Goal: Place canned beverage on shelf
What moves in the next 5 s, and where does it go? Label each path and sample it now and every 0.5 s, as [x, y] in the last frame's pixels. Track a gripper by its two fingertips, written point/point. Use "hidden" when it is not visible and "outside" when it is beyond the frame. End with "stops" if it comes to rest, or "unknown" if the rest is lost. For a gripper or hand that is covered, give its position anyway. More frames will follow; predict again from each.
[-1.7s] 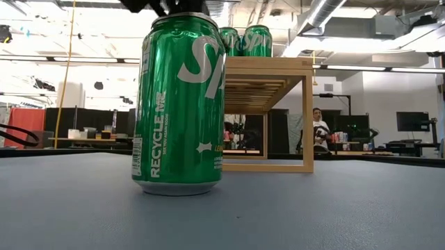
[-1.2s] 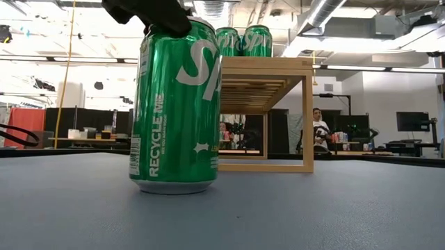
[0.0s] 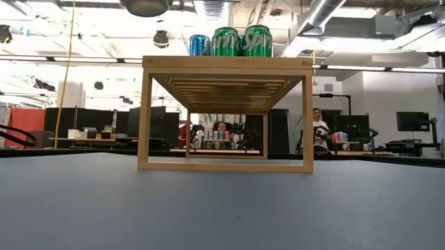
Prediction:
green Sprite can: [147, 1] [157, 9] [166, 16] [170, 19] [170, 19] [170, 19] [170, 19] [170, 19] [173, 19] [175, 20] [178, 21]
robot's left gripper: outside outside outside outside outside outside [124, 3]/outside [133, 27]/[139, 11] [153, 28]/[153, 11] [164, 34]/[163, 16] [174, 40]/[173, 21]

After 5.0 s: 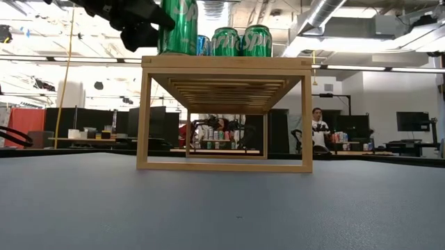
green Sprite can: [178, 21] [183, 23] [168, 16] [166, 16] [169, 32] [176, 44] [180, 47] stops
robot's left gripper: [174, 40]/[173, 21] [179, 46]/[179, 31] [168, 35]/[158, 20] [169, 32]/[154, 14] [171, 46]/[158, 32] [179, 60]/[168, 47] [181, 67]/[173, 51] [172, 72]/[166, 60] [155, 69]/[154, 58] [155, 41]/[155, 41] [160, 44]/[160, 44]
robot's right gripper: outside outside outside outside outside outside outside outside outside/[245, 2] outside/[245, 3] [241, 0]/[244, 5]

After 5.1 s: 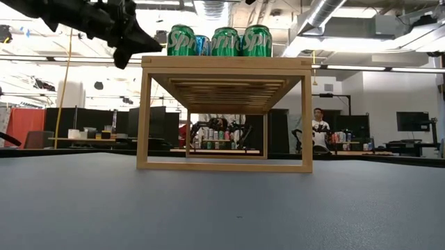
green Sprite can: [181, 49] [183, 49] [185, 50] [185, 50] [186, 50] [189, 50] [191, 50] [190, 49] stops
robot's left gripper: [162, 45]/[162, 45] [168, 50]/[168, 50] [172, 61]/[172, 61] [172, 62]/[172, 62] [172, 61]/[172, 61] [173, 60]/[173, 60] [174, 60]/[174, 60] [173, 61]/[173, 61] [167, 46]/[167, 46] [167, 34]/[167, 34] [179, 50]/[179, 50]
robot's right gripper: [241, 0]/[244, 5] [242, 1]/[245, 5] outside/[239, 1] outside outside/[194, 2] [186, 15]/[191, 17] [187, 30]/[192, 32] [190, 37]/[195, 39] stops

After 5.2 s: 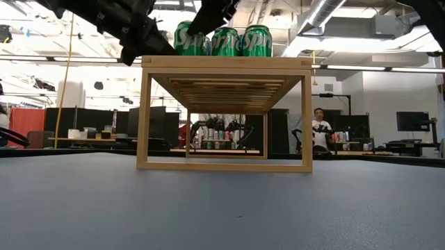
robot's left gripper: [178, 53]/[178, 53] [174, 51]/[174, 51] [172, 46]/[172, 46] [172, 46]/[172, 46] [177, 48]/[177, 48] outside outside outside outside outside [106, 17]/[106, 17]
robot's right gripper: [190, 35]/[196, 38] [193, 36]/[199, 40] [194, 35]/[200, 37] [197, 3]/[206, 6] outside/[213, 0] outside outside outside outside outside/[366, 7] [354, 29]/[351, 52]

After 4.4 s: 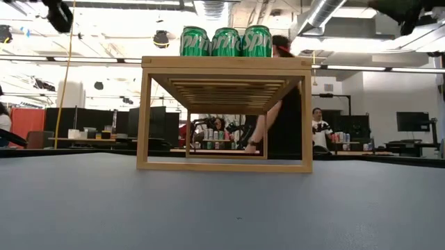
robot's left gripper: outside [105, 7]/[105, 7] [111, 53]/[111, 53] [107, 60]/[107, 60] [103, 59]/[103, 59] stops
robot's right gripper: outside/[367, 1] [357, 17]/[354, 42] [351, 45]/[349, 66] [350, 61]/[350, 82] [350, 66]/[350, 79] stops

